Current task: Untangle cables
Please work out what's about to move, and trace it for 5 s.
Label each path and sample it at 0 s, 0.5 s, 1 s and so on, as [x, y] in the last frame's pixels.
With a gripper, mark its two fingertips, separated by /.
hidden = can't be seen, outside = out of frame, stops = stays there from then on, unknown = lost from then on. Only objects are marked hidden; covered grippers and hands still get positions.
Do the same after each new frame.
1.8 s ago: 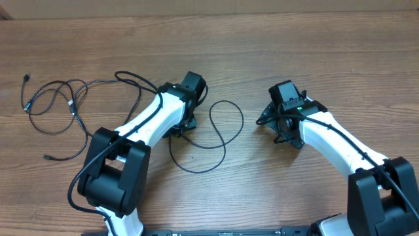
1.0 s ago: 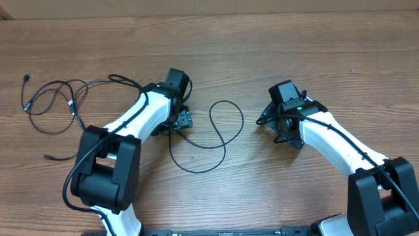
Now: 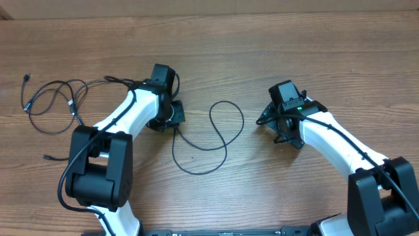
short black USB cable: [206, 138] [207, 138] [207, 139] [207, 139] [207, 140] [201, 130] [186, 105] [192, 124] [193, 142] [193, 148] [194, 147]
robot's left gripper: [173, 124]/[176, 123] [175, 128]/[179, 127] [171, 134]/[180, 133] [176, 135]/[177, 135] [177, 134]/[178, 134] [174, 131]/[174, 131] [170, 78]/[170, 78] [188, 94]/[189, 94] [191, 117]/[191, 117] [198, 139]/[198, 139] [200, 141]/[200, 141]

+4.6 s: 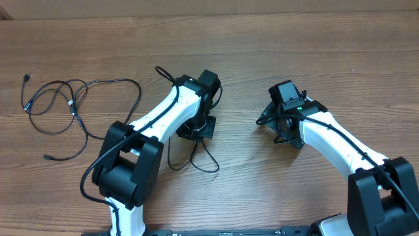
short black USB cable: [193, 148] [194, 147] [195, 146] [196, 144] [199, 141] [202, 139] [203, 138] [203, 138] [203, 138] [209, 138] [219, 138]
robot's left gripper: [198, 140]/[198, 141] [202, 142]/[202, 142] [210, 141]/[211, 141] [212, 137]/[218, 138] [217, 124]/[233, 124] [184, 107]/[206, 108] [164, 138]/[186, 138] [153, 143]/[169, 141] [163, 144]/[169, 143] [172, 139]/[173, 139] [190, 139]/[191, 139]

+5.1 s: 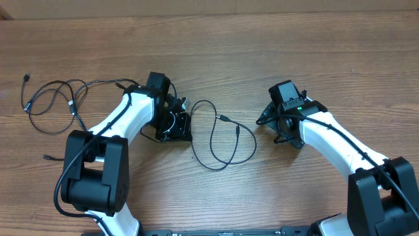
short black USB cable: [221, 138] [223, 139] [223, 139] [223, 139] [223, 139] [223, 139] [223, 139] [223, 139] [216, 138] [200, 136] [192, 135]
robot's left gripper: [191, 139]/[192, 139] [195, 145]/[197, 145] [191, 141]/[198, 139] [187, 139]/[195, 138] [216, 154]/[222, 153] [208, 152]/[216, 148] [210, 152]/[218, 149] [211, 153]/[216, 150] [206, 153]/[206, 153] [182, 140]/[183, 140] [178, 133]/[185, 131]

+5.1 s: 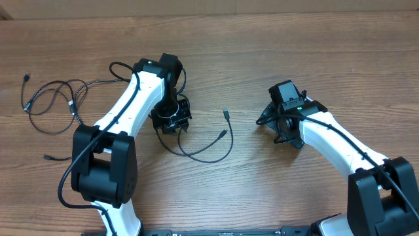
short black USB cable: [191, 134] [191, 134] [191, 134] [191, 134] [191, 134] [191, 134] [191, 130] [191, 125] [190, 123] [186, 112] [176, 98]
robot's left gripper: [177, 134]/[186, 131] [171, 161]/[187, 151] [177, 162]/[190, 151] [182, 165]/[194, 153] [183, 166]/[193, 153] [187, 163]/[193, 154] [186, 162]/[192, 153] [184, 143]/[185, 141] [183, 140]/[183, 140] [169, 123]/[169, 123] [126, 61]/[126, 61]

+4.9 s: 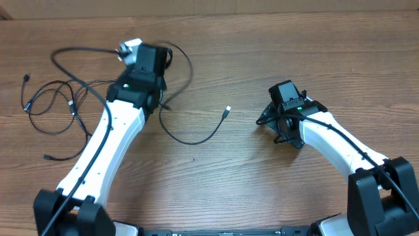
short black USB cable: [182, 100] [151, 90] [120, 81] [88, 72] [107, 83] [115, 88] [115, 88] [115, 88] [115, 88] [112, 89] [91, 87]
robot's left gripper: [136, 74]/[137, 74] [79, 32]/[80, 32] outside outside [41, 76]/[46, 74] [62, 86]/[92, 74] [129, 103]/[148, 95] [186, 104]/[188, 104] [187, 106]/[197, 109] [179, 114]/[183, 115] [134, 110]/[136, 110]

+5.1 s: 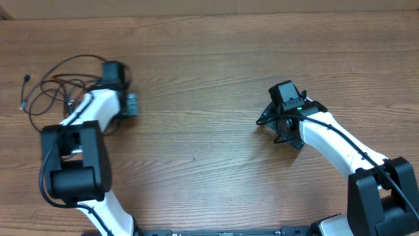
short black USB cable: [85, 87] [67, 88] stops
long black cable with white tags: [71, 111] [55, 111] stops
robot's left gripper: [120, 112]/[121, 112] [88, 119]/[96, 115] [80, 96]/[97, 86] [122, 99]/[147, 92] [131, 99]/[158, 94] [131, 99]/[158, 94] [131, 99]/[158, 94] [132, 99]/[160, 94] [131, 85]/[162, 83] [130, 84]/[161, 81] [122, 93]/[154, 91]

